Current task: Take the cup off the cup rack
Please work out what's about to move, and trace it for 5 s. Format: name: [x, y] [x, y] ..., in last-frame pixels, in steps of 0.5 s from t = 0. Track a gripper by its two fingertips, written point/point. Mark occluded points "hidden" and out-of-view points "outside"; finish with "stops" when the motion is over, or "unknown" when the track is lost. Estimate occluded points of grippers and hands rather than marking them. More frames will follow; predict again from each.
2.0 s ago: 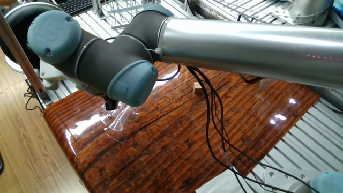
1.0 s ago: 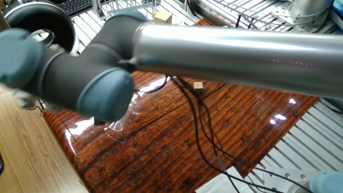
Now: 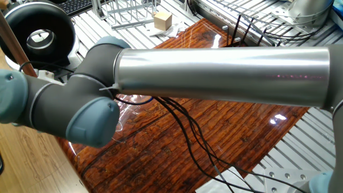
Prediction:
clear glass cup: [123, 114] [122, 112] [121, 109] hidden [113, 108] [111, 105] [109, 102] [109, 101] [108, 99] stops
gripper: [105, 115]/[105, 106] [106, 115]/[106, 106] [109, 110]/[109, 101] [111, 103]/[110, 89] [108, 90]/[105, 76] [108, 87]/[105, 73] [109, 86]/[106, 72] [109, 83]/[105, 69] [108, 79]/[104, 65] [110, 78]/[105, 64] [111, 77]/[106, 63]

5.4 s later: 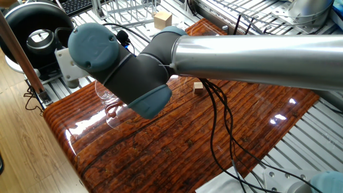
clear glass cup: [109, 96] [109, 97] [110, 98] [110, 99] [109, 99] [111, 100] [113, 102] [114, 102] [114, 101] [113, 99] [111, 97]
gripper: [111, 77]/[107, 64] [112, 79]/[107, 65] [111, 81]/[106, 67] [110, 82]/[104, 67] [108, 82]/[102, 68] [108, 86]/[101, 70] [108, 89]/[101, 73] [107, 90]/[100, 74] [110, 91]/[102, 75] [112, 90]/[104, 75] [114, 83]/[104, 70]

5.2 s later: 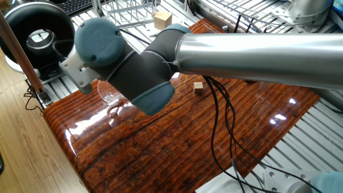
clear glass cup: [111, 96] [110, 94] [117, 93] [123, 92] [126, 91] [127, 92] [128, 93] [128, 94] [129, 96] [131, 97] [133, 98]
gripper: [114, 80]/[103, 67] [115, 75]/[103, 62] [119, 74]/[107, 62] [121, 72]/[109, 61] [121, 71]/[109, 60] [122, 71]/[110, 60] [123, 72]/[110, 61] [124, 75]/[110, 62] [123, 79]/[108, 66] [124, 82]/[108, 67] [125, 84]/[108, 69]

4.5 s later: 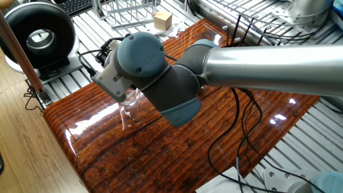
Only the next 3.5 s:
clear glass cup: [131, 97] [133, 98] [134, 99] [135, 99] [134, 99] [130, 96] [123, 92] [121, 90]
gripper: [124, 82]/[108, 68] [125, 84]/[108, 69] [125, 83]/[108, 68] [124, 84]/[107, 68] [124, 84]/[107, 68] [121, 80]/[105, 65] [114, 73]/[99, 58] [109, 71]/[94, 56]

